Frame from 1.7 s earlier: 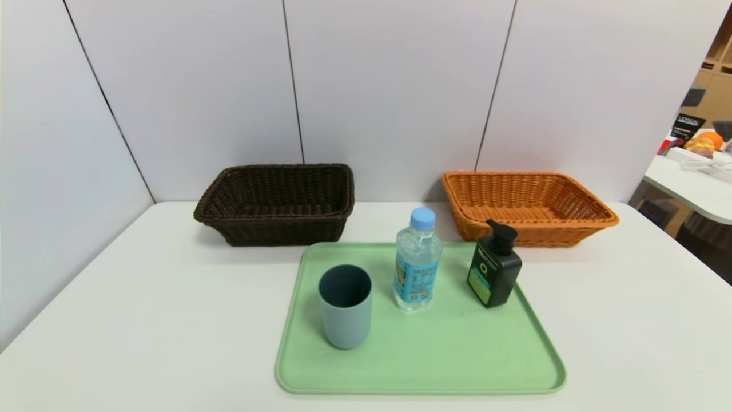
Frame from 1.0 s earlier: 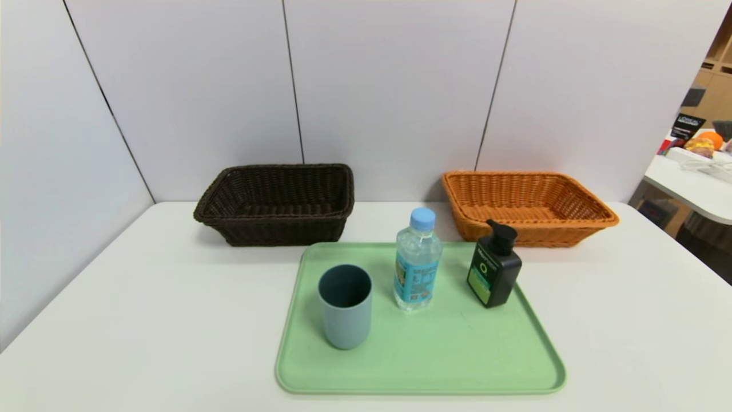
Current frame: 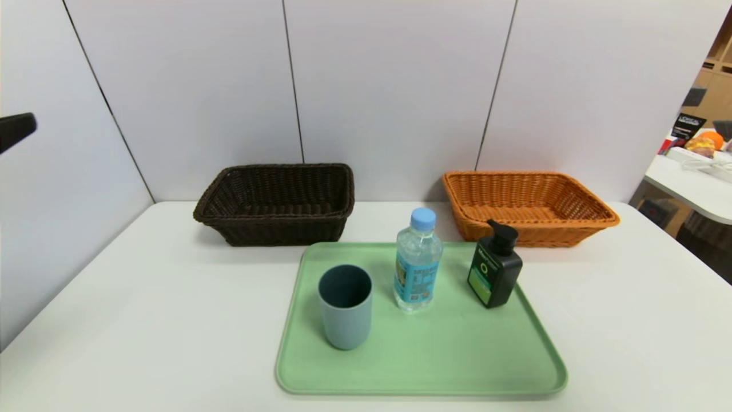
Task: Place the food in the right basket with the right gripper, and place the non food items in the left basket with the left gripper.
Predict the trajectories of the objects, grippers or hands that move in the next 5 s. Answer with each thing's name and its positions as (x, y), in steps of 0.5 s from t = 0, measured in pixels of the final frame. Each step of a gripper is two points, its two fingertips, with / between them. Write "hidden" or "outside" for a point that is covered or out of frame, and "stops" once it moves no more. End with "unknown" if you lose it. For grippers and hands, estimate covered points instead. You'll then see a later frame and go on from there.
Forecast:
left gripper: (35, 120)/(0, 101) (121, 154)/(56, 133) (165, 180)/(87, 157) (169, 193)/(93, 172) (173, 204)/(98, 184) (178, 213)/(102, 196) (178, 219)/(103, 202) (179, 220)/(105, 204) (182, 222)/(109, 206) (186, 223)/(113, 209) (188, 224)/(116, 211)
right gripper: outside (528, 174)/(579, 143) (504, 210)/(560, 177) (468, 263)/(529, 228) (444, 275)/(503, 244) (424, 271)/(483, 246) (412, 280)/(475, 256) (402, 284)/(466, 262) (396, 280)/(460, 260) (394, 272)/(457, 254) (390, 263)/(452, 250)

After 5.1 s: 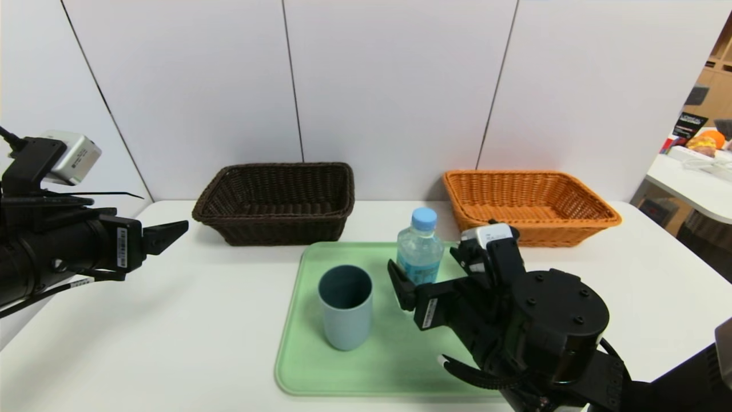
clear water bottle with blue cap: (417, 260) (417, 260) (417, 260) (417, 260) (417, 260) (417, 260) (417, 260) (421, 257) (422, 244) (424, 220) (460, 118)
right gripper: (389, 262)/(451, 250) (383, 265)/(445, 254) (376, 264)/(439, 255) (377, 262)/(437, 254) (377, 261)/(435, 252) (379, 256)/(435, 247) (386, 256)/(435, 248) (391, 255)/(437, 248) (393, 244)/(438, 237) (395, 223)/(443, 216) (420, 135)/(479, 127)

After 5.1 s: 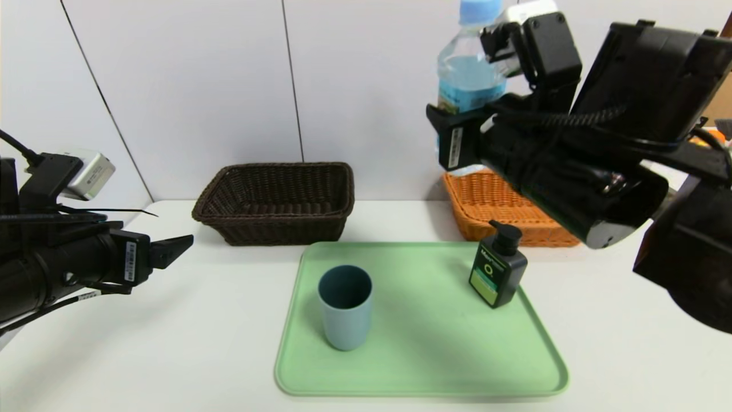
clear water bottle with blue cap: (471, 88) (555, 67) (553, 106) (536, 141) (525, 167) (523, 176) (521, 178) stops
left gripper: (193, 238)/(124, 223) (193, 238)/(124, 223) (194, 238)/(126, 223) (199, 236)/(131, 221) (205, 233)/(137, 220) (208, 237)/(142, 223) (209, 236)/(143, 222) (210, 234)/(144, 221) (210, 232)/(144, 218) (207, 229)/(141, 214) (194, 226)/(124, 210)
right gripper: (428, 109)/(489, 101) (514, 85)/(570, 80) (519, 120)/(567, 115) (510, 150)/(552, 147) (501, 174)/(541, 171) (500, 180)/(540, 177) (499, 178)/(542, 175) (498, 176)/(545, 173) (508, 162)/(559, 159) (548, 117)/(603, 114) (583, 111)/(642, 107)

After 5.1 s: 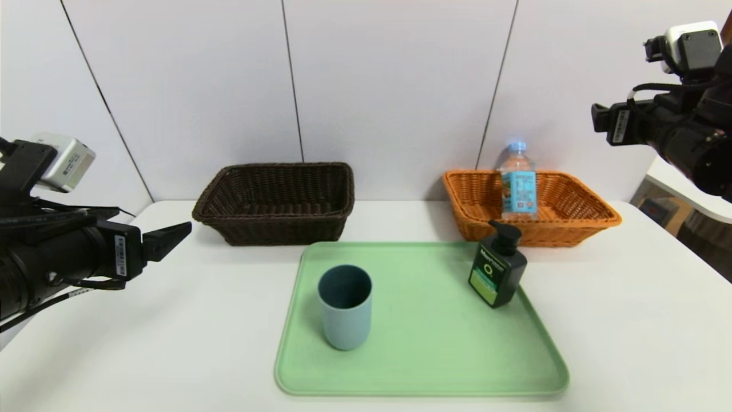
left gripper: (191, 225)/(120, 209) (187, 233)/(114, 215) (184, 252)/(112, 232) (182, 270)/(110, 248) (183, 277)/(112, 255) (184, 279)/(113, 257) stops
right gripper: (592, 109)/(652, 105) (593, 154)/(659, 150) (582, 191)/(656, 185) (572, 236)/(653, 223) (554, 274)/(630, 255) (532, 289)/(601, 268) (507, 280)/(571, 262) (487, 274)/(547, 259) (480, 274)/(539, 260) (474, 270)/(532, 258) (470, 265)/(528, 256)

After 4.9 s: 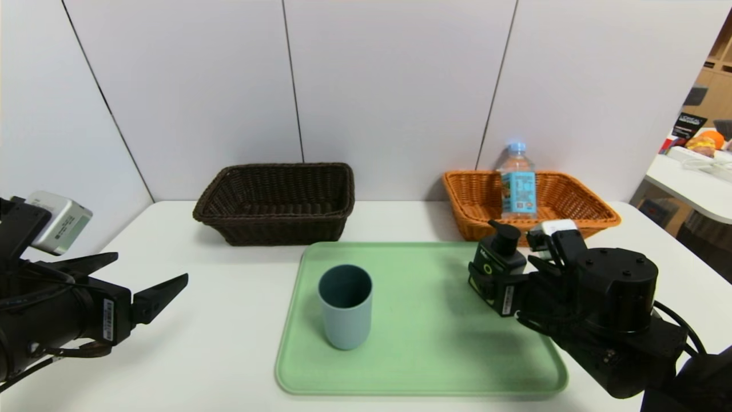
black pump bottle with green label: (498, 267) (498, 267) (498, 267) (499, 266) (503, 265) (501, 256) (480, 197) (461, 121) (409, 62) (360, 84) (330, 127)
left gripper: (188, 276)/(118, 255) (191, 276)/(121, 256) (192, 277)/(123, 257) (194, 278)/(125, 257) (195, 279)/(127, 257) (195, 279)/(127, 259) (193, 283)/(125, 261) (209, 268)/(142, 238) (269, 278)/(213, 216) (227, 245)/(155, 213) (213, 248)/(138, 229)
right gripper: (469, 265)/(527, 256) (472, 262)/(529, 254) (470, 261)/(527, 253) (472, 261)/(525, 252) (479, 262)/(524, 253) (478, 254)/(520, 245) (455, 200)/(504, 191) (434, 127)/(488, 117) (384, 77)/(432, 66) (334, 91)/(379, 84) (303, 138)/(344, 130)

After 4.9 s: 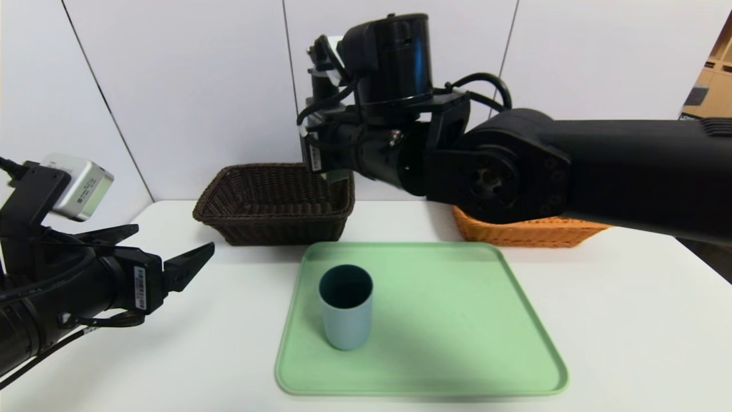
black pump bottle with green label: (331, 124) (324, 145) (325, 156) (326, 160) (327, 165) (328, 169) (328, 169) (330, 172) stops
left gripper: (214, 246)/(138, 228) (211, 257)/(135, 237) (216, 257)/(142, 224) (224, 245)/(150, 217) (231, 233)/(159, 210) (238, 221)/(167, 202) (245, 208)/(172, 183) (250, 204)/(187, 185) (255, 204)/(199, 189) (259, 209)/(205, 194) (264, 207)/(209, 193)
right gripper: (304, 135)/(345, 127) (297, 158)/(337, 150) (300, 166)/(339, 157) (302, 170)/(340, 160) (305, 175)/(342, 164) (308, 179)/(343, 167) (308, 180)/(343, 167) (311, 181)/(345, 169) stops

